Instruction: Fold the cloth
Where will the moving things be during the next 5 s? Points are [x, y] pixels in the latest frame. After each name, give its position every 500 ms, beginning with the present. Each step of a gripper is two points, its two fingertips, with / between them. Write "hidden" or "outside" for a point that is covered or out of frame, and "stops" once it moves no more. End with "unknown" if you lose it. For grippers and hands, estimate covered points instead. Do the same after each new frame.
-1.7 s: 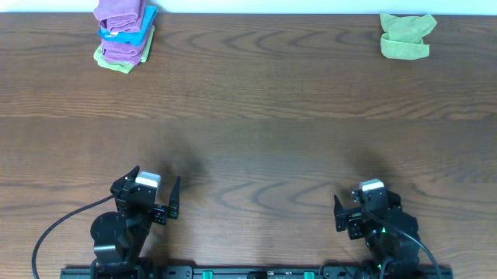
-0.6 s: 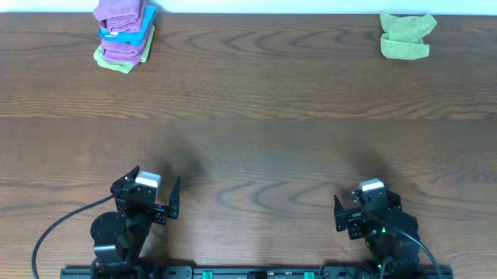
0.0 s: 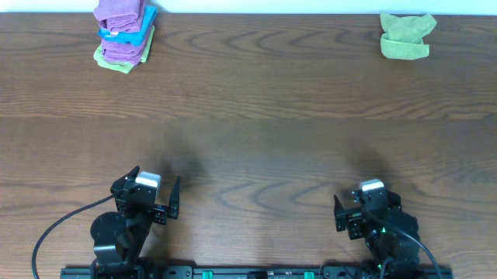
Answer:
light green cloth: [406, 36] [406, 36] [406, 36] [406, 36] [406, 36] [406, 36] [406, 36] [402, 37] [372, 40] [280, 57] [255, 75]
right gripper: [335, 195]/[376, 188] [352, 167]/[390, 170] [368, 139]/[405, 153] [386, 100]/[419, 117] [405, 49]/[431, 63] [409, 28]/[423, 43] [407, 39]/[416, 50] [405, 45]/[410, 49] [377, 13]/[380, 17] [303, 2]/[305, 7] [265, 6]/[266, 10]

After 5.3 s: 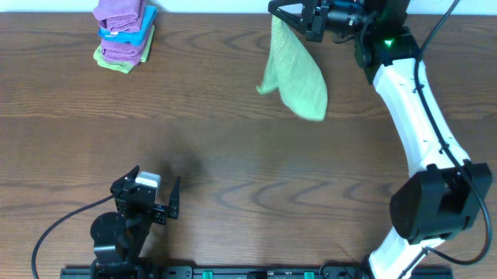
light green cloth: [296, 74] [254, 92] [216, 130] [208, 138] [208, 138] [208, 138] [208, 138] [223, 125] [299, 64] [323, 50] [275, 84]
right gripper: [269, 6]/[269, 10] [221, 45]/[222, 50] [235, 45]/[227, 61] [259, 74]/[255, 85] [267, 93]/[264, 106] [265, 99]/[262, 111] [265, 98]/[262, 108] [278, 86]/[277, 91] [331, 18]/[332, 24] [281, 32]/[289, 45] [248, 69]/[258, 90]

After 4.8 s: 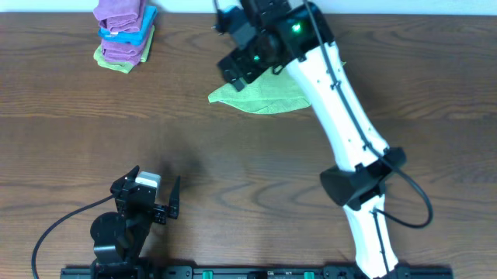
right gripper: [219, 67]/[235, 89] [290, 74]/[292, 92] [296, 76]/[296, 93] [302, 78]/[299, 95] [305, 80]/[302, 92] [296, 78]/[295, 84] [251, 67]/[256, 75] [244, 69]/[250, 78] [263, 81]/[266, 90] [281, 93]/[282, 102] [289, 107]/[289, 115]

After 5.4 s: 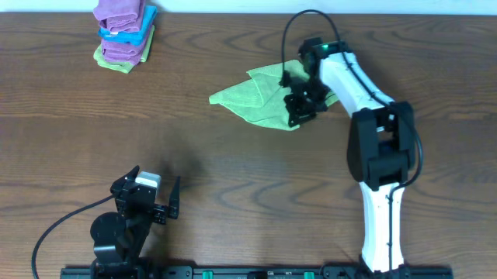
light green cloth: [275, 95] [275, 111] [281, 136] [283, 140] [283, 140] [283, 140] [284, 137] [285, 132] stops
left gripper: [138, 166]/[179, 177] [138, 166]/[179, 177] [138, 166]/[179, 177] [138, 166]/[179, 177] [138, 166]/[179, 177] [138, 166]/[179, 177] [138, 166]/[179, 177] [138, 166]/[179, 177] [138, 166]/[179, 177] [139, 166]/[180, 177] [153, 165]/[191, 183]
right gripper: [290, 119]/[291, 125] [279, 129]/[283, 135] [290, 154]/[295, 161] [282, 143]/[292, 156] [290, 131]/[299, 145] [304, 117]/[310, 132] [305, 108]/[310, 120] [305, 87]/[308, 97] [322, 76]/[324, 94] [342, 106]/[345, 130] [348, 171]/[357, 199]

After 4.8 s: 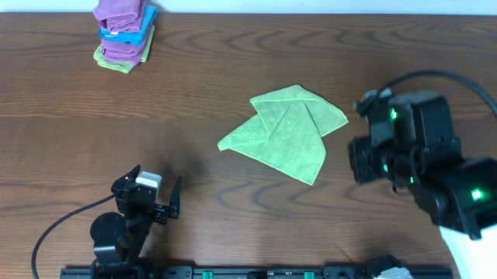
left gripper: [140, 165]/[181, 177] [172, 166]/[207, 191] [190, 171]/[217, 204] [191, 150]/[219, 172] [235, 118]/[255, 130] [249, 93]/[264, 103] [246, 98]/[257, 105] [248, 104]/[257, 111] [250, 107]/[258, 114] [252, 108]/[259, 113] [256, 109]/[259, 111]
right gripper: [350, 153]/[356, 181] [346, 198]/[357, 226] [339, 199]/[353, 227] [360, 166]/[361, 196] [370, 157]/[367, 187] [371, 143]/[368, 174] [364, 113]/[359, 143] [378, 110]/[370, 140] [382, 112]/[376, 140] stops

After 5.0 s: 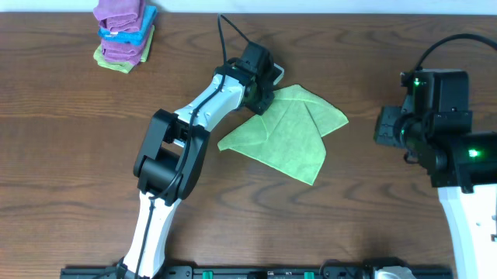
light green cloth: [286, 132] [286, 132] [285, 131] [284, 131] [283, 131] [280, 132] [275, 134] [272, 135] [271, 134] stops
left gripper: [256, 109]/[259, 111] [256, 106]/[259, 109] [256, 103]/[259, 105] [254, 102]/[257, 104] [253, 102]/[256, 104] [248, 99]/[251, 101] [239, 94]/[242, 95] [233, 90]/[236, 92] [229, 90]/[233, 92] [217, 92]/[226, 96] [217, 115]/[228, 120]
right gripper: [381, 113]/[375, 141] [369, 120]/[365, 146] [324, 146]/[325, 167] [307, 160]/[310, 175] [301, 167]/[305, 180] [308, 170]/[311, 181] [317, 174]/[320, 181] [323, 176]/[325, 181] [322, 170]/[324, 176] [319, 141]/[320, 154] [313, 126]/[313, 141]

